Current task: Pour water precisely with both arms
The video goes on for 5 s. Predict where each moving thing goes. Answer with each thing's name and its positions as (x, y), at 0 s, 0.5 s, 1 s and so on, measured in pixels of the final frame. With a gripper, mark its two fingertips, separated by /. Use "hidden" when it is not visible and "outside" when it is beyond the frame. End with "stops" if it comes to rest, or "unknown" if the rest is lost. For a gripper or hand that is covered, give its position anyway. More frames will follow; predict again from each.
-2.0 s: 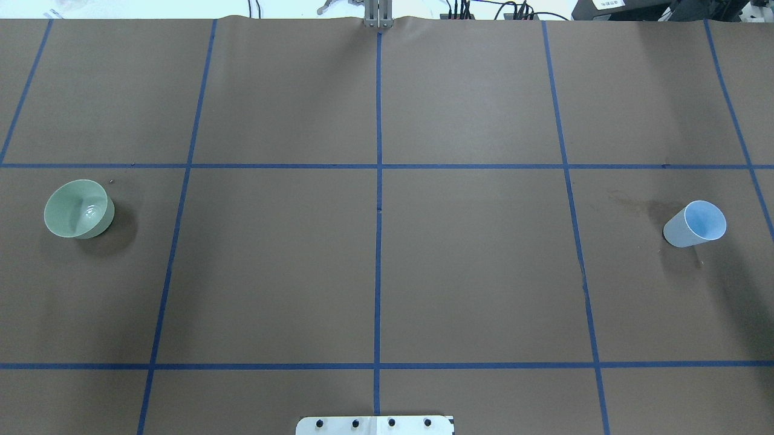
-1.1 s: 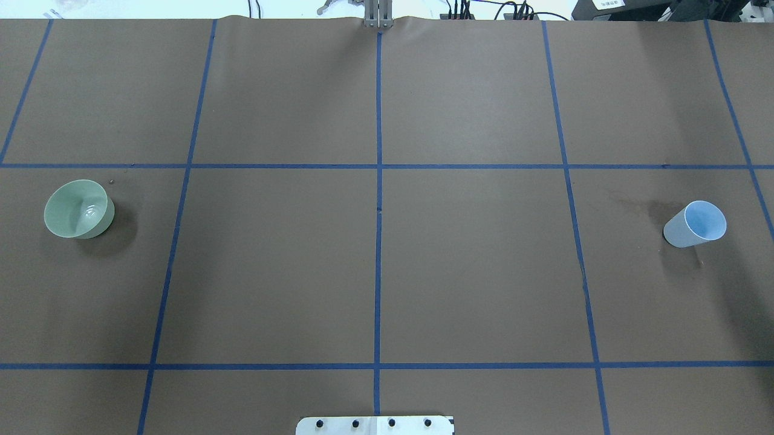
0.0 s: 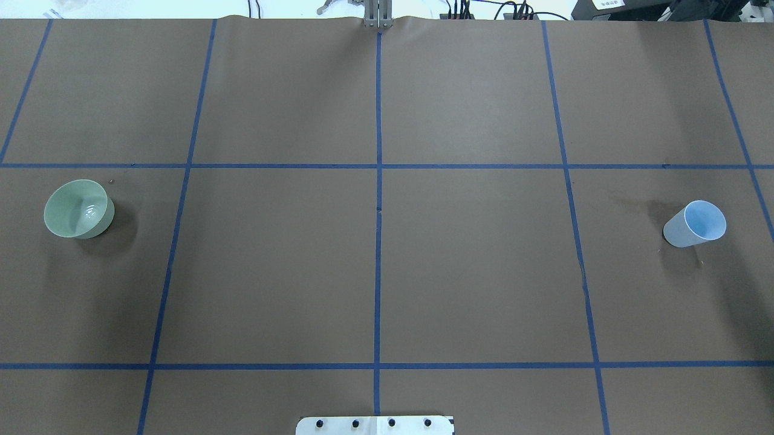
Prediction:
pale green bowl: (79, 209) (79, 209) (81, 207) (103, 191) (124, 175) (218, 163) (320, 195) (366, 218) (374, 228) stops
robot's left gripper: outside outside/(37, 195) (25, 208)/(65, 211) (45, 211)/(69, 213) (98, 182)/(99, 182) (189, 168)/(190, 168) (290, 199)/(291, 199) (339, 221)/(340, 221) (343, 231)/(344, 231) (345, 233)/(347, 232) (340, 234)/(358, 233)

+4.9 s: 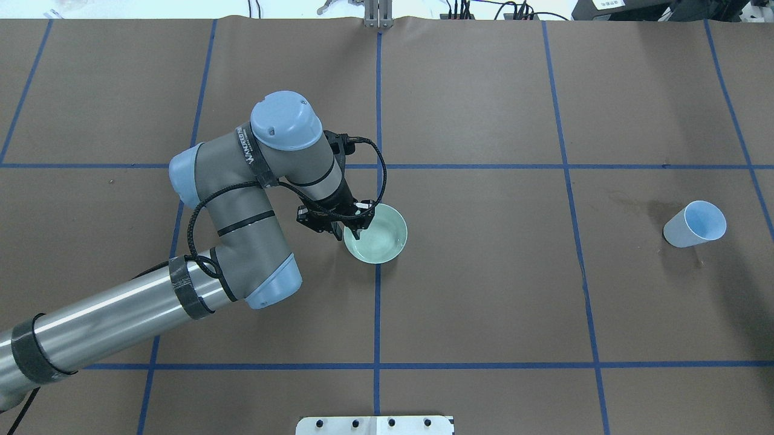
robot's left gripper: (340, 235)/(356, 234) (321, 213)/(361, 209) (287, 204)/(331, 199) stops
robot's right gripper: outside outside (699, 193)/(732, 178) (704, 218)/(732, 197) (727, 235)/(753, 210) (715, 254)/(737, 227) (707, 256)/(730, 229) (699, 252)/(723, 226) (685, 247)/(710, 222) (681, 243)/(707, 219) (673, 236)/(700, 212)

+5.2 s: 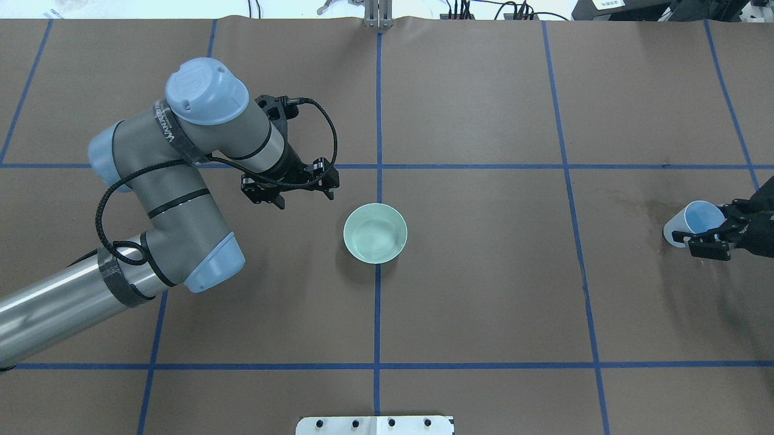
light blue cup: (695, 225) (695, 225) (695, 224) (689, 219) (657, 199) (596, 156) (532, 152) (484, 173) (430, 203) (417, 210) (417, 210)
robot's left gripper: (283, 203)/(328, 195) (284, 203)/(328, 194) (284, 202)/(328, 194) (284, 203)/(328, 195) (284, 199)/(328, 190) (248, 180)/(292, 172) (178, 177)/(223, 177) (166, 178)/(210, 178) stops
robot's right gripper: (673, 235)/(699, 211) (674, 235)/(698, 212) (677, 236)/(701, 214) (675, 233)/(695, 213) (643, 210)/(662, 192) (577, 162)/(600, 146) (500, 170)/(527, 151) (438, 197)/(466, 175) (414, 217)/(441, 194) (403, 222)/(430, 199) (410, 224)/(433, 200)

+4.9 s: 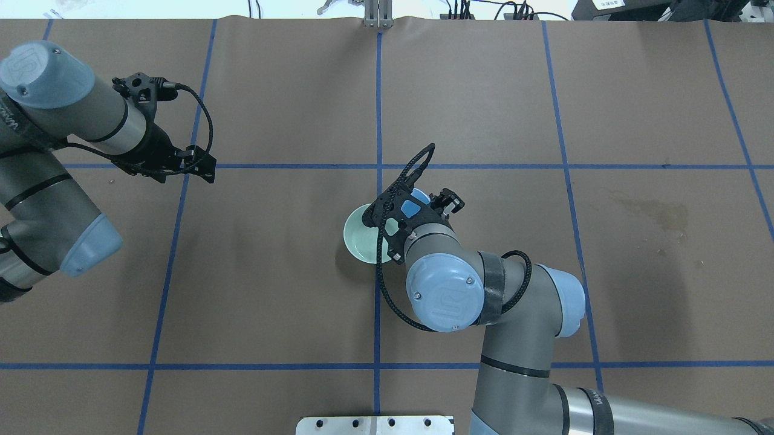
robot's right gripper: (408, 224)/(432, 200) (414, 224)/(434, 197) (415, 229)/(430, 199) (409, 229)/(419, 197) (413, 226)/(418, 193) (411, 225)/(412, 192) (410, 225)/(408, 193) (414, 227)/(410, 195) (413, 229)/(407, 197) (409, 228)/(402, 196) (401, 224)/(394, 192)

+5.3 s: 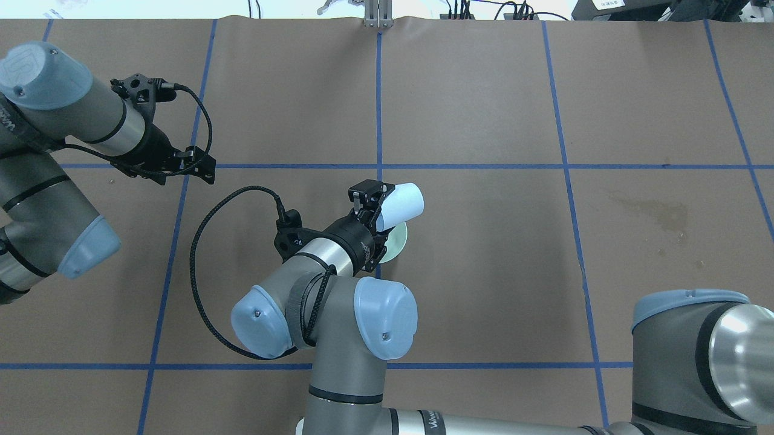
light blue cup: (394, 207) (422, 194) (469, 179) (562, 171) (647, 187) (677, 197) (683, 193) (687, 189) stops
robot's left gripper: (165, 180)/(210, 180) (166, 179)/(211, 179) (166, 179)/(211, 179) (166, 181)/(211, 179) (166, 181)/(211, 179) (166, 183)/(211, 179) (167, 184)/(213, 178) (153, 191)/(198, 186) (144, 194)/(189, 191) stops
robot's right gripper: (392, 220)/(391, 187) (417, 212)/(429, 178) (448, 193)/(475, 170) (548, 179)/(579, 161) (628, 196)/(660, 183) (656, 203)/(687, 194) (664, 198)/(695, 191) (667, 192)/(698, 186) stops

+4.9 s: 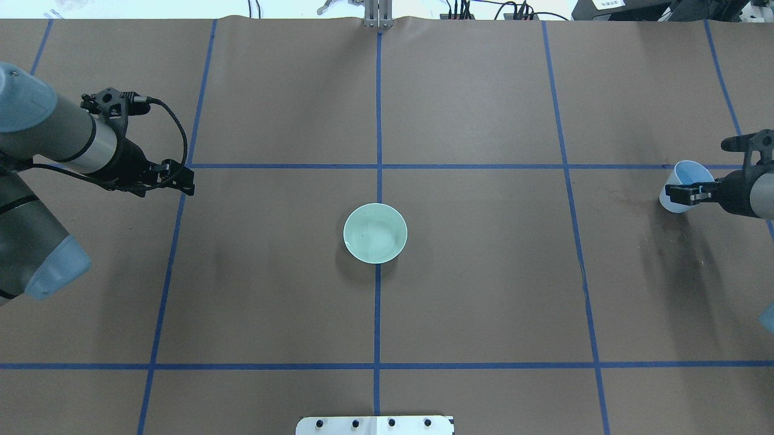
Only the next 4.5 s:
robot's left gripper: (145, 192)/(190, 191) (147, 191)/(192, 190) (148, 190)/(193, 189) (147, 189)/(192, 188) (147, 190)/(192, 188) (173, 189)/(217, 185) (275, 212)/(318, 202) (309, 227)/(348, 219) (333, 232)/(365, 225) (341, 234)/(354, 231)
robot's right gripper: (667, 190)/(697, 185) (662, 186)/(689, 181) (662, 188)/(694, 182) (660, 186)/(698, 179) (679, 172)/(716, 166) (701, 143)/(739, 139) (738, 115)/outside outside outside outside

